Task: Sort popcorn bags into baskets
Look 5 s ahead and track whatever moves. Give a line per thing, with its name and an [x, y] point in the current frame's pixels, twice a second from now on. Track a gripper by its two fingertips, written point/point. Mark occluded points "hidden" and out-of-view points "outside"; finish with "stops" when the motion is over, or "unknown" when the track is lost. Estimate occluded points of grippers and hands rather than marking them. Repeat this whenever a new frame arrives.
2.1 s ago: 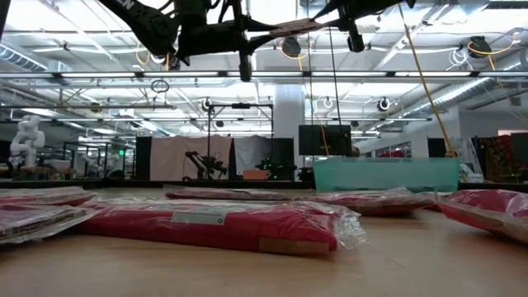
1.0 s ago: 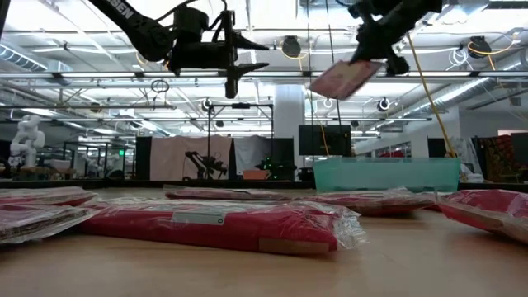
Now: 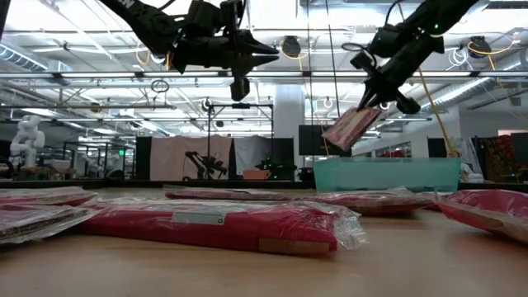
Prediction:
red popcorn bag: [352, 128] [350, 142] [354, 157] [355, 166] [359, 178] [361, 184] [361, 184] [361, 184] [361, 184] [360, 184] [356, 184]
teal plastic basket: [387, 177] [387, 177] [387, 177] [383, 177] [380, 177] [380, 177] [380, 177] [380, 177] [380, 177] [379, 177] [375, 177]
robot's left gripper: [278, 57]/[278, 53] [277, 58]/[277, 57] [276, 61]/[276, 60] [277, 64]/[277, 61] [277, 65]/[277, 61] [273, 80]/[274, 77] [272, 88]/[272, 85] [283, 83]/[284, 80] [281, 93]/[282, 90] stops
robot's right gripper: [356, 112]/[357, 112] [354, 128]/[354, 128] [357, 140]/[357, 140] [347, 156]/[347, 156] [345, 146]/[352, 152] [363, 130]/[370, 134] [349, 139]/[349, 140] [351, 150]/[351, 150] [376, 174]/[376, 174] [366, 188]/[366, 188] [359, 183]/[359, 183]

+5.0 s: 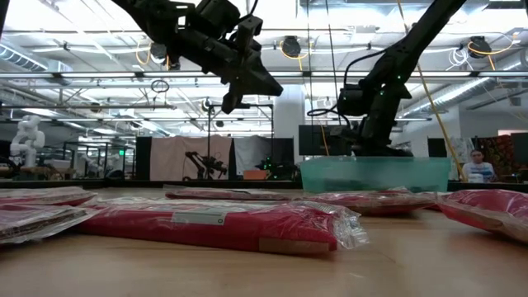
robot's left gripper: [280, 93]/[281, 91] [278, 97]/[279, 94] [275, 100]/[276, 98] [272, 104]/[273, 102] [272, 105]/[273, 102] [272, 104]/[273, 102] [273, 102]/[274, 100] [269, 106]/[270, 104] [161, 161]/[168, 156] [155, 171]/[182, 158] [179, 207]/[207, 199]
robot's right gripper: [359, 183]/[359, 183] [364, 180]/[364, 180] [366, 189]/[366, 189] [365, 187]/[365, 187] [367, 187]/[367, 187] [360, 193]/[360, 193] [376, 190]/[376, 190] [363, 161]/[363, 161] [352, 85]/[352, 85] [358, 63]/[358, 63] [363, 54]/[363, 54]

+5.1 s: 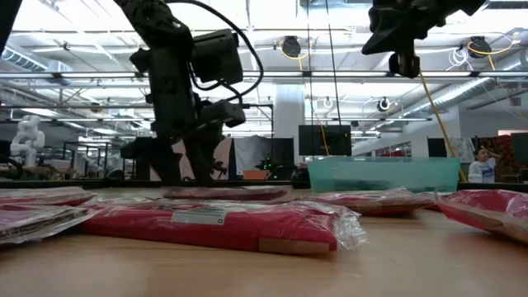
red popcorn bag: [226, 193] [236, 179] [243, 185] [249, 192] [254, 193] [258, 193] [256, 194] [255, 194] [262, 186] [272, 176] [283, 165]
robot's left gripper: [180, 209]/[203, 204] [231, 158]/[232, 158] [248, 68]/[248, 68] [215, 115]/[219, 111] [199, 175]/[206, 168] [204, 197]/[208, 193] [201, 178]/[209, 170] [196, 200]/[214, 190] [222, 197]/[223, 197] [243, 145]/[243, 145] [251, 130]/[251, 130]
robot's right gripper: [364, 51]/[364, 51] [365, 62]/[365, 62] [337, 57]/[337, 57] [325, 61]/[327, 65] [326, 55]/[328, 60] [327, 49]/[329, 54] [328, 46]/[330, 52] [333, 40]/[335, 46] [334, 53]/[336, 59] [330, 99]/[334, 106] [303, 99]/[311, 116]

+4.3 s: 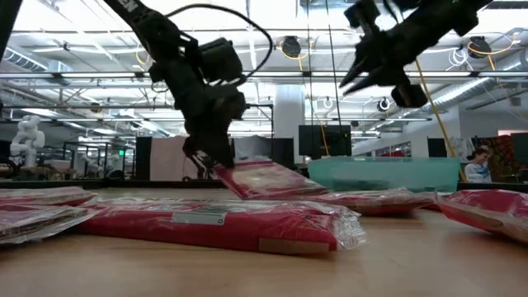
red popcorn bag: [267, 181] [279, 169] [290, 158] [297, 146] [309, 115] [331, 65] [322, 38] [311, 6] [312, 3] stops
robot's left gripper: [231, 166]/[231, 166] [249, 136]/[249, 136] [253, 115]/[253, 115] [260, 107]/[260, 107] [260, 67]/[260, 60] [263, 26]/outside [255, 52]/[264, 29] [297, 50]/[301, 23] [303, 38]/[303, 12] [295, 51]/[296, 25] [299, 33]/[297, 8]
robot's right gripper: [341, 88]/[344, 93] [309, 103]/[316, 116] [303, 102]/[311, 119] [289, 113]/[293, 124] [298, 80]/[298, 81] [327, 28]/[327, 29] [324, 9]/[323, 9] outside outside outside outside

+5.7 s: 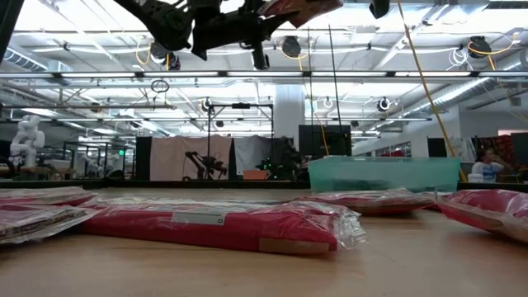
red popcorn bag: [300, 7] [276, 19] [269, 10] [277, 7] [280, 6] [281, 5] [285, 7] [313, 23] [347, 53] [377, 96] [404, 140]
robot's left gripper: [297, 11]/[296, 8] [265, 33]/[265, 31] [266, 1]/outside outside [272, 0]/outside outside outside [268, 35]/[264, 15] [265, 44]/[263, 25] [273, 34]/[272, 14] [280, 31]/[279, 9]
robot's right gripper: outside outside outside outside outside outside outside [328, 4]/[329, 4] [376, 50]/[376, 50] [408, 80]/[408, 80] [415, 124]/[415, 124]

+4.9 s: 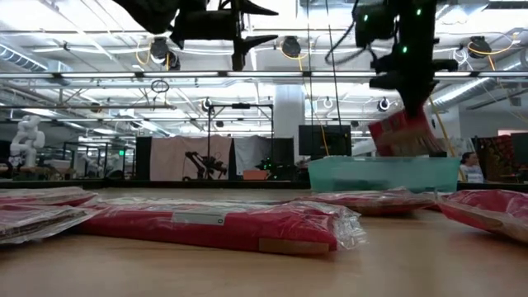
red popcorn bag: [403, 134] [406, 159] [404, 171] [402, 179] [402, 179] [402, 180] stops
robot's left gripper: [278, 34]/[278, 13] [275, 24]/[275, 1] [274, 24]/[274, 0] [271, 30]/[271, 8] [268, 38]/[269, 16] [267, 45]/[270, 23] [264, 52]/[267, 30] [261, 60]/[265, 39] [202, 107]/[212, 90] [146, 131]/[157, 118] [101, 139]/[118, 129]
robot's right gripper: [414, 116]/[414, 116] [420, 145]/[420, 145] [411, 159]/[420, 155] [401, 138]/[418, 136] [393, 112]/[410, 116] [384, 162]/[390, 163] [398, 179]/[398, 179] [379, 149]/[379, 149] [366, 98]/[366, 98] [365, 83]/[365, 83] [369, 78]/[369, 78]

